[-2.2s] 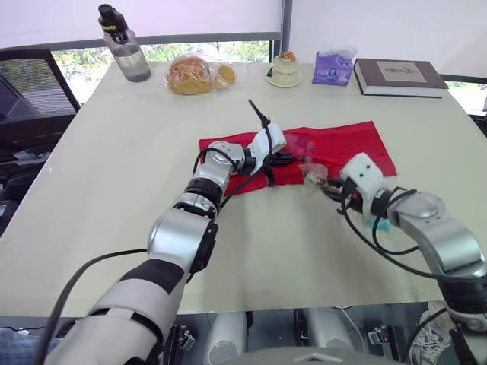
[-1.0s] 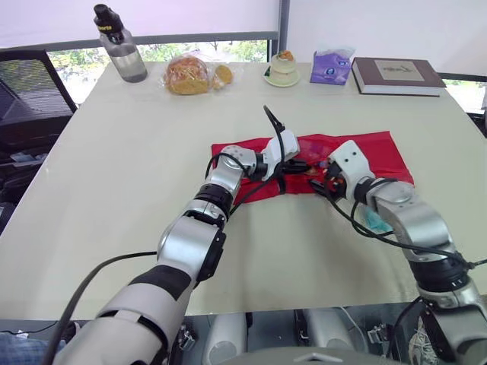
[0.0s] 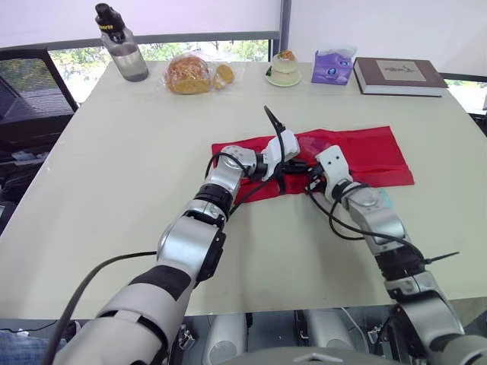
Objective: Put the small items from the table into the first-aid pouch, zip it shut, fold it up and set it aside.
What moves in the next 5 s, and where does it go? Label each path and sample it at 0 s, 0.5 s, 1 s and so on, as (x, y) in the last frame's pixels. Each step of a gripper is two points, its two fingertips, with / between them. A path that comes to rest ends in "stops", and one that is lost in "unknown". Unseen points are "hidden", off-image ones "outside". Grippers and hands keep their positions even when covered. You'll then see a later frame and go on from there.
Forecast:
red first-aid pouch: (308, 165) (285, 165) (268, 166) (260, 169) (252, 172) (250, 172) (249, 171) (249, 170) (251, 169) (254, 169) (256, 168)
clear plastic packet of small items: (312, 157) (290, 157) (273, 158) (266, 161) (258, 163) hidden hidden hidden hidden hidden hidden
left gripper: (311, 167)/(310, 164) (284, 170)/(282, 167) (267, 173)/(265, 166) (268, 178)/(264, 160) (268, 183)/(263, 153) (303, 188)/(300, 158) (313, 188)/(312, 166) (312, 177)/(311, 168) (315, 171)/(314, 167) (319, 167)/(318, 164) (323, 164)/(322, 161)
right gripper: (308, 170)/(312, 167) (340, 196)/(352, 183) (366, 212)/(386, 192) (384, 215)/(410, 189) (402, 218)/(435, 187) (397, 205)/(435, 176) (393, 198)/(432, 170) (400, 207)/(440, 180) (397, 213)/(429, 191) (385, 215)/(406, 201) (373, 217)/(382, 211)

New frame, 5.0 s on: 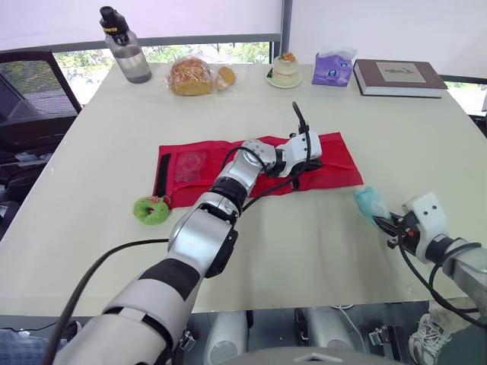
red first-aid pouch: (256, 168) (267, 171) (275, 173) (282, 176) (284, 177) (284, 178) (280, 179) (278, 179) (341, 185) (348, 186) (356, 188)
clear plastic packet of small items: hidden hidden hidden hidden hidden hidden (279, 170) (279, 169) (337, 175) (345, 176) (353, 177)
light blue wipes pack: (373, 208) (356, 196) (351, 183) (349, 174) (350, 175) (351, 176) (348, 177) (350, 177) (411, 186) (419, 187) (427, 188)
green donut zipper charm: (151, 211) (162, 209) (168, 208) (173, 207) (174, 208) (175, 209) (170, 211) (174, 210) (232, 214) (241, 216) (250, 217)
left gripper: (323, 164)/(322, 161) (336, 167)/(335, 164) (345, 174)/(344, 171) (353, 180)/(351, 177) (355, 181)/(353, 178) (362, 181)/(357, 167) (332, 159)/(323, 127) (268, 186)/(267, 146) (270, 198)/(269, 157) (268, 194)/(266, 165) (265, 189)/(264, 173)
right gripper: (373, 217)/(382, 211) (355, 204)/(366, 197) (344, 196)/(363, 184) (338, 190)/(362, 176) (347, 187)/(359, 179) (359, 191)/(374, 184) (373, 205)/(400, 197) (374, 198)/(381, 195) (427, 209)/(431, 204) (408, 209)/(420, 194) (389, 209)/(409, 185)

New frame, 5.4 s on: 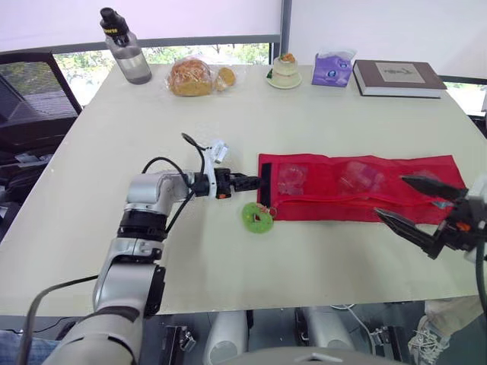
red first-aid pouch: (361, 189) (363, 189) (364, 189) (373, 188) (378, 187) (376, 187) (371, 187) (351, 185) (321, 182) (305, 180) (304, 180)
clear plastic packet of small items: (360, 178) (361, 178) (362, 179) (370, 178) (376, 177) (374, 177) (369, 177) (351, 177) (320, 174) (303, 173) (303, 173)
light blue wipes pack: (434, 189) hidden hidden (442, 188) (447, 187) (444, 186) (439, 185) (421, 179) (391, 173) (375, 170) (374, 171)
green donut zipper charm: (257, 217) (260, 219) (263, 221) (274, 219) (280, 217) (291, 205) (321, 192) (397, 192) (441, 184) (433, 186) (432, 190)
left gripper: (263, 185)/(263, 179) (273, 187)/(272, 184) (283, 189)/(282, 188) (293, 187)/(292, 185) (301, 186)/(299, 184) (297, 187)/(295, 185) (289, 189)/(287, 187) (271, 189)/(270, 187) (240, 189)/(238, 187) (224, 189)/(222, 188) (210, 167)/(196, 157)
right gripper: (374, 208)/(400, 177) (357, 208)/(379, 173) (339, 207)/(358, 168) (289, 235)/(301, 198) (271, 245)/(278, 214) (288, 224)/(292, 206) (323, 199)/(326, 194) (398, 197)/(402, 193) (443, 189)/(447, 185) (446, 185)/(473, 181) (410, 193)/(442, 192)

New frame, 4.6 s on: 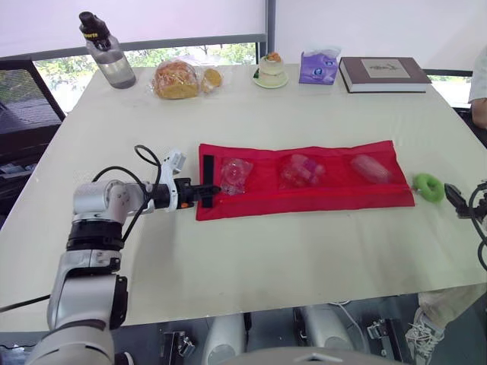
red first-aid pouch: (303, 179) (304, 181) (301, 180) (296, 180) (314, 180) (337, 179) (303, 181) (294, 182) stops
clear plastic packet of small items: (301, 173) (303, 173) (301, 172) (297, 171) (308, 173) (323, 176) hidden hidden hidden hidden hidden
light blue wipes pack: (372, 170) (375, 171) (371, 171) (367, 170) (379, 167) (396, 164) hidden hidden hidden hidden hidden
green donut zipper charm: (429, 187) (432, 190) (429, 190) (423, 190) (438, 182) (459, 174) (357, 166) (317, 165) (312, 166) stops
left gripper: (221, 189)/(220, 188) (207, 161)/(190, 149) (249, 169)/(238, 137) (272, 186)/(268, 144) (275, 186)/(273, 142) (276, 182)/(273, 137) (279, 180)/(276, 135) (258, 178)/(244, 146) (234, 193)/(221, 186) (235, 189)/(228, 190) (238, 180)/(235, 183)
right gripper: (445, 184)/(478, 180) (401, 195)/(433, 195) (393, 201)/(422, 205) (384, 194)/(393, 195) (407, 187)/(411, 186) (438, 181)/(442, 180) (344, 188)/(347, 185) (313, 209)/(321, 181) (344, 194)/(357, 157) (350, 184)/(363, 145) (343, 178)/(353, 142)

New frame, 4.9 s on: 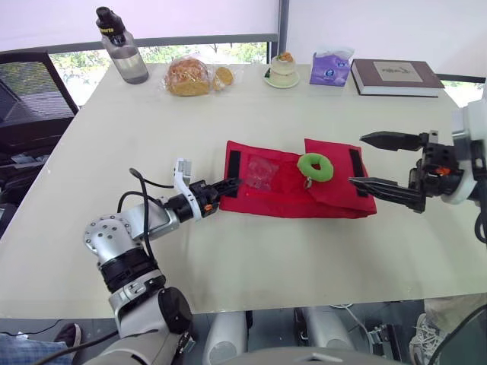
red first-aid pouch: (297, 182) (277, 181) (266, 180) (287, 175) (299, 174) (301, 174) (304, 179) (308, 181) stops
green donut zipper charm: (315, 167) (293, 172) (276, 177) (282, 187) (291, 188) (293, 187) hidden hidden hidden hidden hidden
left gripper: (241, 181)/(239, 184) (223, 178)/(221, 181) (219, 171)/(218, 174) (271, 150)/(270, 153) (306, 146)/(305, 148) (307, 145)/(305, 148) (326, 164)/(324, 167) (339, 176)/(338, 179) (341, 182)/(337, 178) (344, 191)/(339, 183) (350, 200)/(347, 195)
right gripper: (348, 179)/(360, 138) (320, 174)/(326, 154) (294, 173)/(296, 170) (286, 185)/(286, 180) (293, 183)/(294, 179) (323, 173)/(326, 171) (378, 190)/(389, 178) (396, 209)/(414, 188) (395, 217)/(413, 193) (394, 220)/(413, 195) (396, 221)/(415, 196)

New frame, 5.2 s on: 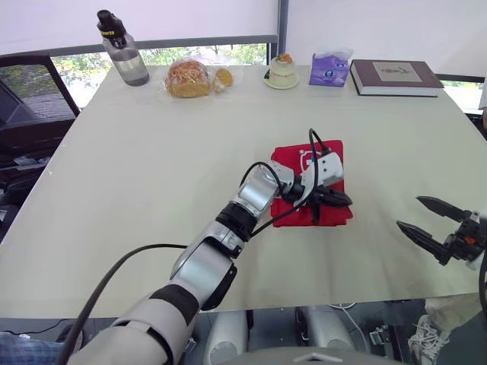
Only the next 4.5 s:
red first-aid pouch: (310, 184) (308, 182) (306, 183) (307, 182) (304, 182) (304, 182) (302, 183) (369, 135) (393, 124) (406, 123)
left gripper: (352, 203)/(350, 200) (348, 202)/(347, 199) (316, 150)/(314, 147) (290, 137)/(286, 128) (263, 126)/(253, 103) (241, 173)/(233, 132) (245, 183)/(236, 141) (259, 159)/(244, 118) (260, 165)/(242, 129) (258, 179)/(238, 148)
right gripper: (396, 221)/(416, 197) (397, 220)/(418, 195) (397, 216)/(418, 191) (393, 215)/(413, 190) (385, 210)/(404, 186) (338, 189)/(351, 176) (318, 209)/(322, 208) (364, 155)/(369, 154) (367, 156)/(379, 155) (358, 171)/(380, 171)

